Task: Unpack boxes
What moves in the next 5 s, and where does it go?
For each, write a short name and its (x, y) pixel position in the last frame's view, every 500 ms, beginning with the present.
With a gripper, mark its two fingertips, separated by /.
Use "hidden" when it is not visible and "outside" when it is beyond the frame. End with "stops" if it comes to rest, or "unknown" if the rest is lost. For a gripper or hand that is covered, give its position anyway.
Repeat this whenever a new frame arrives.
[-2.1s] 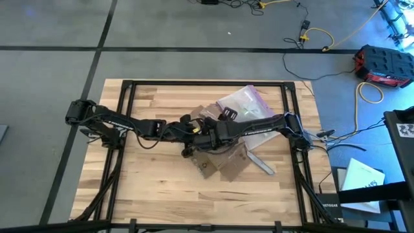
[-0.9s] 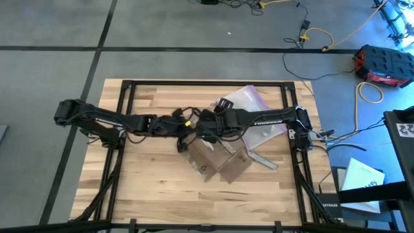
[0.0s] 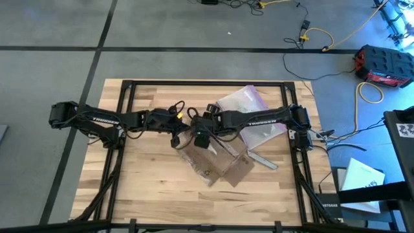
brown cardboard box: (214, 144) (214, 141) (218, 138) (217, 137) (218, 143) stops
robot's right gripper: (199, 127)/(202, 120) (203, 120)/(205, 113) (208, 111)/(208, 111) (208, 113)/(208, 113) (205, 124)/(205, 124) (205, 120)/(205, 120) (205, 128)/(206, 120) (203, 124)/(206, 114) (206, 118)/(206, 117) (209, 116)/(209, 116) (205, 123)/(205, 123)

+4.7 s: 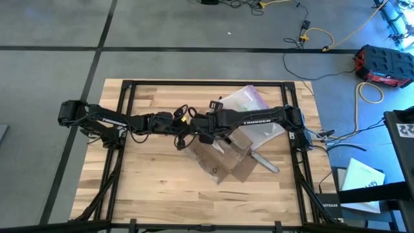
brown cardboard box: (218, 143) (219, 146) (222, 150) (226, 153) (227, 155) (222, 156) (217, 167) (205, 163) (201, 157) stops
gray utility knife: (264, 162) (265, 164) (270, 172) (276, 182) (279, 186) stops
robot's left gripper: (197, 131)/(197, 131) (197, 133)/(197, 133) (199, 137)/(199, 137) (199, 136)/(199, 136) (200, 136)/(200, 136) (200, 132)/(200, 132) (190, 151)/(190, 151) (202, 138)/(202, 138) (202, 117)/(202, 117) (194, 138)/(194, 138) (196, 151)/(196, 151)
robot's right gripper: (208, 119)/(208, 119) (205, 124)/(205, 124) (208, 128)/(208, 128) (205, 127)/(205, 127) (219, 122)/(220, 120) (237, 134)/(242, 127) (245, 158)/(250, 152) (230, 163)/(234, 156) (228, 153)/(231, 145) (263, 176)/(262, 167) (285, 191)/(282, 184)

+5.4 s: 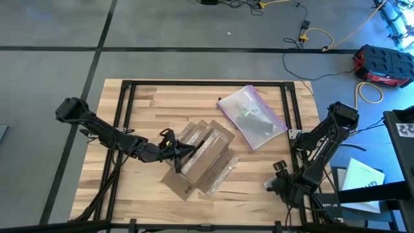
brown cardboard box: (201, 157) (201, 157) (201, 157) (199, 158) (198, 159) (192, 161) (192, 161) (193, 160) (197, 158) (202, 160) (203, 161)
gray utility knife: (279, 181) (277, 182) (275, 183) hidden hidden hidden hidden hidden (248, 151) (252, 162) (252, 163)
robot's left gripper: (196, 148)/(196, 148) (196, 145)/(196, 145) (196, 142)/(196, 142) (201, 147)/(201, 147) (203, 160)/(203, 160) (191, 164)/(191, 164) (166, 177)/(166, 177) (161, 172)/(161, 172) (167, 158)/(167, 158) (173, 137)/(173, 137) (171, 141)/(171, 141)
robot's right gripper: (281, 188)/(278, 181) (276, 186)/(274, 180) (273, 185)/(272, 181) (263, 170)/(262, 165) (251, 136)/(248, 131) (243, 126)/(241, 122) (240, 128)/(237, 123) (236, 131)/(233, 127) (243, 141)/(240, 137) (250, 162)/(247, 158) (260, 163)/(257, 159)

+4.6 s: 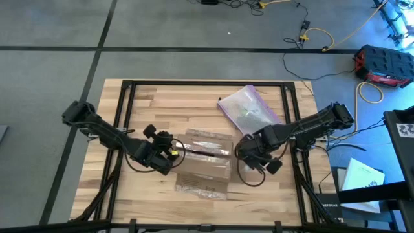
gray utility knife: (253, 164) (252, 163) (257, 152) (258, 152) (259, 152) (258, 151) (256, 156) (254, 158) stops
robot's left gripper: (173, 135)/(173, 135) (171, 139)/(171, 139) (203, 131)/(203, 131) (217, 146)/(217, 146) (215, 151)/(213, 160) (212, 147)/(211, 163) stops

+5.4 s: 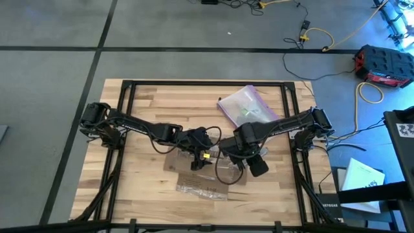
gray utility knife: (253, 157) (253, 158) (253, 158) (253, 159) (253, 158) (253, 152) (251, 145) (249, 141) hidden hidden hidden
robot's right gripper: (252, 162)/(250, 157) (252, 163)/(250, 158) (252, 164)/(250, 159) (253, 165)/(250, 160) (251, 161)/(249, 157) (250, 157)/(249, 153) (247, 143)/(246, 138) (246, 135)/(244, 130) (238, 131)/(235, 127) (231, 127)/(229, 122) (253, 134)/(253, 129)

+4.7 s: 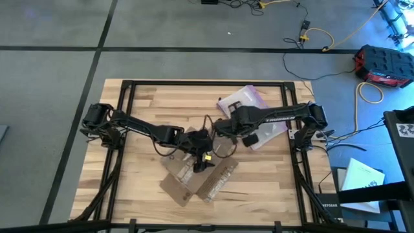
robot's left gripper: (215, 149)/(214, 166) (216, 147)/(215, 164) (218, 139)/(219, 156) (228, 137)/(230, 153) (202, 113)/(206, 131) (178, 134)/(184, 151) (182, 150)/(191, 161) (188, 143)/(196, 154) (179, 163)/(185, 178) (172, 155)/(180, 169) (177, 154)/(185, 170)
robot's right gripper: (242, 124)/(240, 119) (253, 151)/(255, 147) (260, 164)/(262, 161) (259, 170)/(263, 163) (249, 154)/(254, 145) (236, 129)/(240, 119) (226, 130)/(228, 118) (223, 132)/(224, 121) (218, 148)/(214, 137) (219, 150)/(214, 140) (226, 155)/(222, 145)

